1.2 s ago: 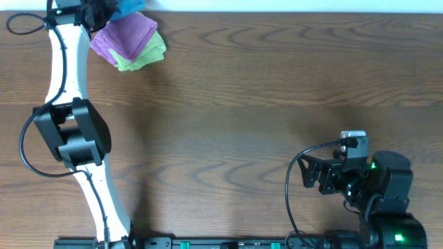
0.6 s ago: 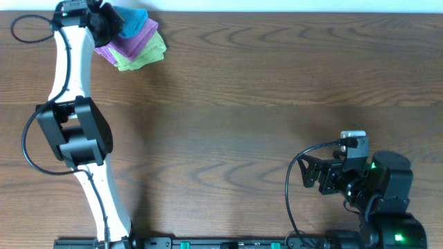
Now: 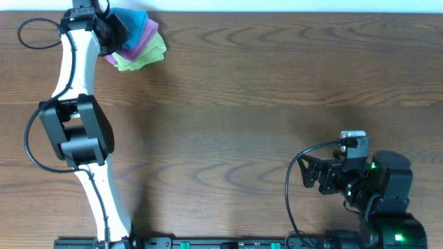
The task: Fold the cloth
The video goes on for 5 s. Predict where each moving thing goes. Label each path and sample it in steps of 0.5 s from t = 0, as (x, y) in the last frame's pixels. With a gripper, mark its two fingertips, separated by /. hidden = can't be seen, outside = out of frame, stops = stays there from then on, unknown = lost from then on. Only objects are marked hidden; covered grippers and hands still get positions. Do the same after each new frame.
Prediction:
robot's left gripper: (122, 40)/(125, 37) (116, 51)/(132, 40) (103, 51)/(126, 34) (94, 54)/(121, 38) (103, 22)/(103, 22) (124, 42)/(124, 41) (121, 36)/(124, 34) (101, 41)/(129, 25) (101, 53)/(130, 36) (62, 91)/(103, 73) (64, 127)/(105, 109)

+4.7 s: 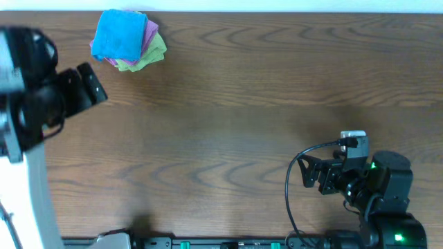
robot's left gripper: (55, 101)/(98, 82) (79, 155)/(117, 139) (104, 186)/(137, 174) (106, 186)/(139, 178) (107, 181)/(141, 176) stops
robot's right gripper: (299, 155)/(331, 153) (299, 156)/(331, 153) (298, 156)/(331, 153) (298, 156)/(331, 153) (298, 156)/(331, 153) (298, 156)/(331, 153) (298, 156)/(331, 153) (307, 160)/(342, 160) (308, 164)/(343, 165) (306, 170)/(341, 170) (306, 170)/(341, 170)

